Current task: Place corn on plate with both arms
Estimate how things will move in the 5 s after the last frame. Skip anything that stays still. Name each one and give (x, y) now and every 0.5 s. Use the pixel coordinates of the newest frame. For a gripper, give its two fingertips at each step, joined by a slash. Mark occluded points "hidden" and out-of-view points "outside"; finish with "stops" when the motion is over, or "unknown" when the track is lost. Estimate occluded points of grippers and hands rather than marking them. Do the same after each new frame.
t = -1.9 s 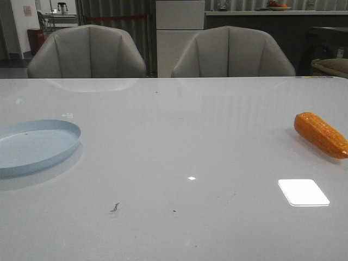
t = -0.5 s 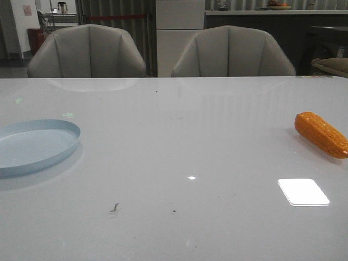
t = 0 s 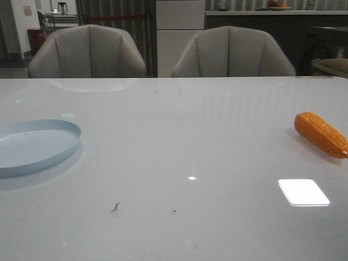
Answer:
light blue plate: (25, 147) (25, 147) (25, 147) (25, 147) (26, 147) (47, 107) (114, 79) (150, 115) (166, 143) stops
robot's left gripper: outside outside outside outside outside outside/(3, 109) (70, 75)/(75, 72) (124, 122)/(130, 119) (117, 136)/(133, 130) (55, 52)/(72, 53) outside/(16, 28)
robot's right gripper: outside outside outside outside outside outside outside outside outside outside (321, 89)/outside

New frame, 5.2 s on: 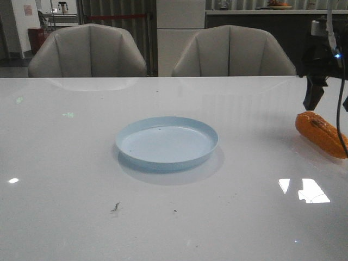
orange corn cob: (322, 135) (323, 133) (288, 90) (220, 89) (184, 132) (179, 136) stops
robot's right gripper: (313, 110)/(346, 112) (300, 144)/(331, 145) (277, 103)/(301, 103) (184, 92)/(205, 88) (164, 146)/(186, 140) (174, 58)/(202, 58) outside outside outside stops

